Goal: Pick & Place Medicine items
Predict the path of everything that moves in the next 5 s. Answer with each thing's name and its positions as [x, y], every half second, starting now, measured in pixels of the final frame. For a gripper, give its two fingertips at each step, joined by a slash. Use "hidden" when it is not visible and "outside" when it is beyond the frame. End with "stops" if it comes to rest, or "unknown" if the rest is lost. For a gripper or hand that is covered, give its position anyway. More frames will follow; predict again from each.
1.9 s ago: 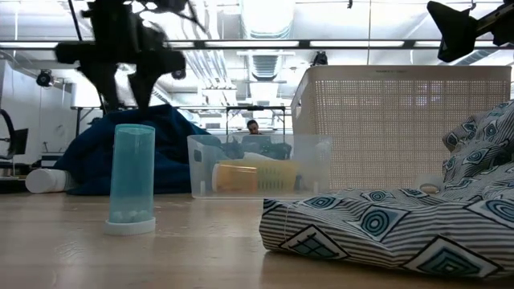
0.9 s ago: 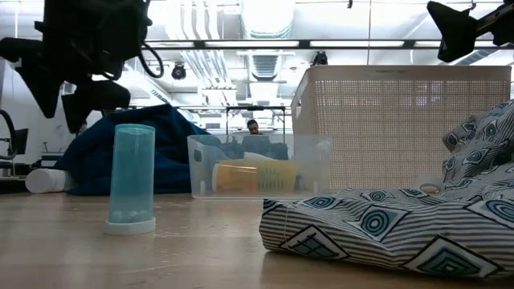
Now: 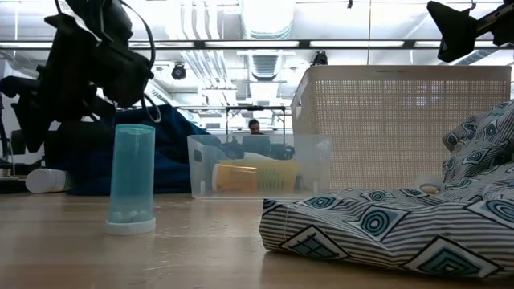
white medicine bottle with barcode label: [52, 181] [52, 181] [52, 181] [52, 181] [52, 181] [52, 181] [54, 182] [56, 183] [29, 183] stops
robot's left gripper: [34, 152]/[51, 167] [42, 156]/[60, 170] [51, 160]/[63, 174] [42, 161]/[57, 174] [52, 169]/[69, 180] [52, 172]/[70, 182] [57, 171]/[80, 178] [56, 179]/[84, 179] [70, 174]/[92, 168] [53, 147]/[70, 150] [40, 146]/[59, 156]

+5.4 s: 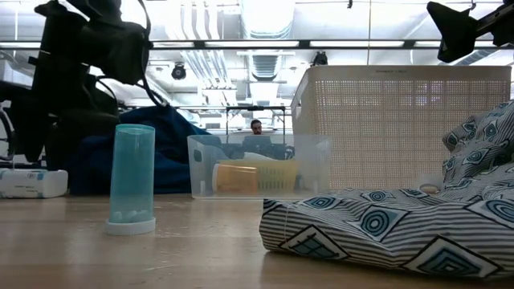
white medicine bottle with barcode label: [28, 183] [66, 183] [104, 184] [113, 185] [123, 186] [124, 186] [124, 186] [124, 186] [124, 186] [126, 186] [129, 187]
robot's left gripper: [32, 165]/[52, 175] [52, 166]/[74, 173] [110, 174]/[133, 169] [128, 172]/[149, 159] [137, 158]/[152, 139] [163, 135]/[165, 122] [129, 152]/[120, 144] [120, 158]/[97, 157] [120, 168]/[87, 168] [122, 180]/[88, 183] [124, 183]/[92, 187]

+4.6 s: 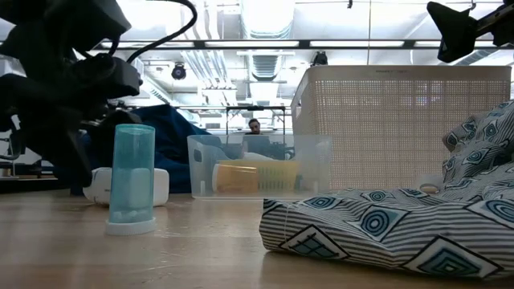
robot's left gripper: [123, 182]/[89, 186] [124, 183]/[92, 186] [121, 183]/[96, 185] [119, 183]/[100, 184] [129, 168]/[115, 166] [191, 90]/[195, 79] [204, 103]/[213, 90] [201, 119]/[212, 112] [195, 134]/[212, 130] [168, 151]/[199, 138] [173, 165]/[199, 155]

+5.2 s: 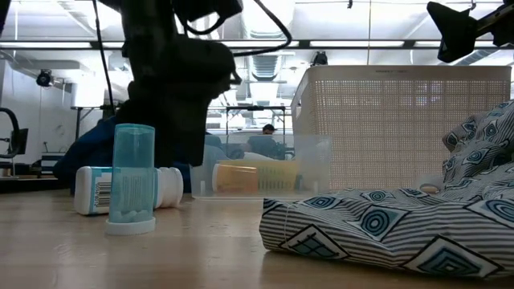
white medicine bottle with barcode label: [127, 190] [127, 190] [126, 189] [125, 189] [124, 189] [165, 145] [217, 88] [235, 96] [243, 118] [238, 151] [234, 171]
robot's left gripper: [171, 175]/[197, 165] [160, 193]/[183, 186] [157, 199]/[177, 193] [161, 198]/[174, 194] [163, 197]/[176, 193] [188, 163]/[202, 156] [241, 87]/[253, 79] [263, 82]/[269, 79] [269, 116]/[272, 114] [267, 143]/[267, 142] [264, 168]/[263, 169]

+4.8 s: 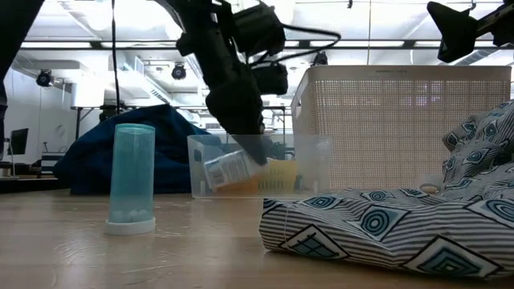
white medicine bottle with barcode label: [234, 169] [234, 173] [239, 180] stops
robot's left gripper: [265, 163]/[264, 163] [265, 168]/[264, 169] [266, 167]/[266, 168] [267, 167]/[267, 167] [271, 119]/[274, 113] [248, 76]/[256, 63] [222, 18]/outside [190, 39]/outside [177, 93]/[168, 61] [171, 123]/[160, 99] [164, 129]/[150, 100]

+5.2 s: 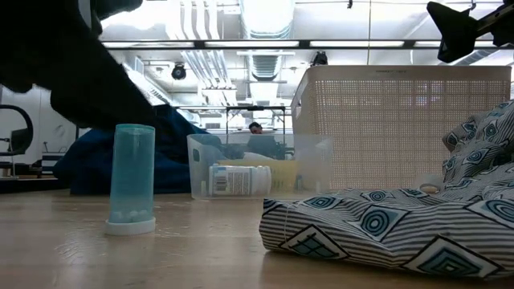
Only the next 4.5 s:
teal pill bottle with white cap: [132, 180] [132, 180] [133, 180] [136, 179] [142, 173] [152, 163] [176, 142] [217, 100] [248, 89] [259, 103]
robot's left gripper: [163, 140]/[149, 116] [154, 164]/[140, 148] [149, 166]/[136, 154] [148, 165]/[139, 157] [150, 162]/[145, 156] [160, 154]/[156, 146] [180, 132]/[181, 123] [220, 87]/[224, 76] [247, 81]/[255, 71] [259, 99]/[266, 92]

